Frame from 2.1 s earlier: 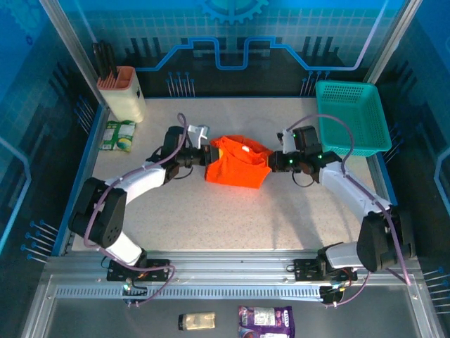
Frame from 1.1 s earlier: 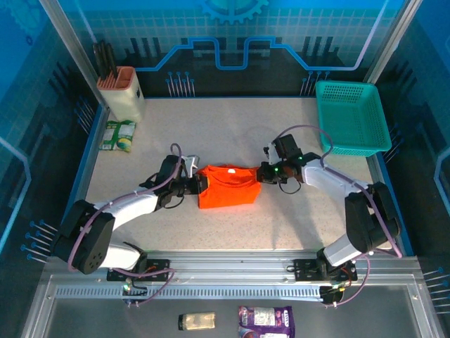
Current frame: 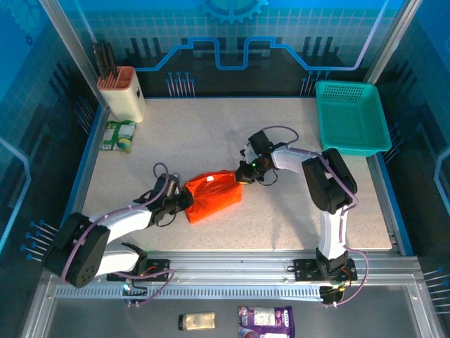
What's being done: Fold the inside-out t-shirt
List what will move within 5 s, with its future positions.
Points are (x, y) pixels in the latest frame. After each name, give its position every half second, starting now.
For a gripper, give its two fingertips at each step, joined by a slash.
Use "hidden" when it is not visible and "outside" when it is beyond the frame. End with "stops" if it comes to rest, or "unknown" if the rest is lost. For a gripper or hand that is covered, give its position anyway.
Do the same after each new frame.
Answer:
orange t-shirt: (213, 194) (237, 184) (231, 184) (229, 182) (229, 182) (231, 182) (238, 182) (243, 185) stops
robot's left gripper: (191, 198)/(191, 198) (222, 175)/(222, 175) (212, 178)/(212, 178) (204, 177)/(212, 174) (213, 161)/(219, 160) (222, 158)/(228, 158) (216, 177)/(222, 176) (221, 197)/(227, 195) (221, 181)/(222, 180) (225, 189)/(225, 189) (225, 189)/(225, 189)
robot's right gripper: (236, 182)/(237, 182) (261, 182)/(261, 182) (259, 181)/(260, 182) (260, 181)/(268, 183) (254, 173)/(260, 174) (232, 196)/(236, 196) (256, 178)/(258, 179) (260, 173)/(263, 173) (233, 180)/(238, 180) (227, 185)/(233, 184) (231, 186)/(232, 186)

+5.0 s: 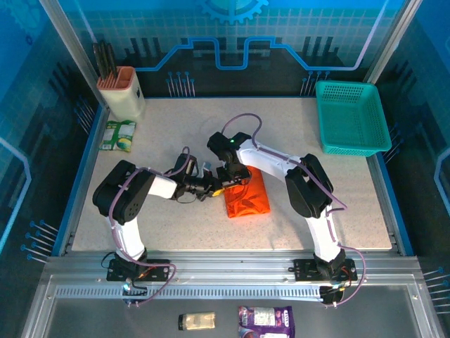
robot's left gripper: (225, 189)/(225, 189) (225, 190)/(225, 190) (225, 190)/(225, 190) (217, 186)/(218, 185) (237, 185)/(237, 185) (244, 201)/(244, 201) (222, 182)/(223, 182) (240, 191)/(240, 191) (232, 209)/(232, 209) (221, 183)/(221, 183) (234, 190)/(235, 190)
robot's right gripper: (231, 186)/(232, 186) (222, 183)/(222, 183) (224, 189)/(225, 189) (221, 183)/(228, 181) (235, 162)/(241, 163) (241, 168)/(245, 169) (260, 186)/(265, 188) (252, 170)/(257, 171) (253, 163)/(257, 165) (258, 166)/(263, 168) (251, 188)/(255, 189)

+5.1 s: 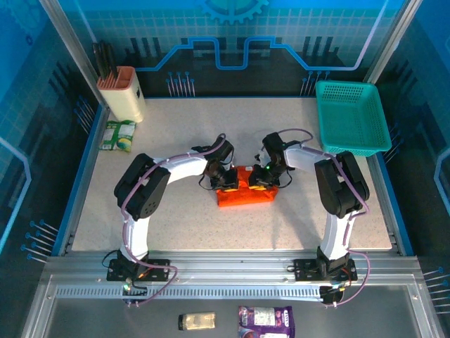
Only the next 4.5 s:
orange t-shirt: (246, 186) (246, 186) (245, 185) (228, 175) (182, 150) (165, 139) stops
robot's left gripper: (234, 189)/(236, 189) (217, 180)/(223, 178) (217, 187)/(221, 186) (200, 181)/(200, 181) (159, 150)/(159, 150) (136, 132)/(138, 133) (126, 137)/(150, 135) (138, 173)/(161, 167) (146, 159)/(168, 157) (149, 156)/(172, 156)
robot's right gripper: (251, 188)/(255, 189) (253, 177)/(258, 178) (257, 171)/(262, 172) (264, 169)/(270, 171) (271, 168)/(276, 169) (276, 169)/(281, 170) (292, 160)/(316, 164) (301, 172)/(326, 172) (295, 163)/(319, 161) (296, 158)/(320, 157)

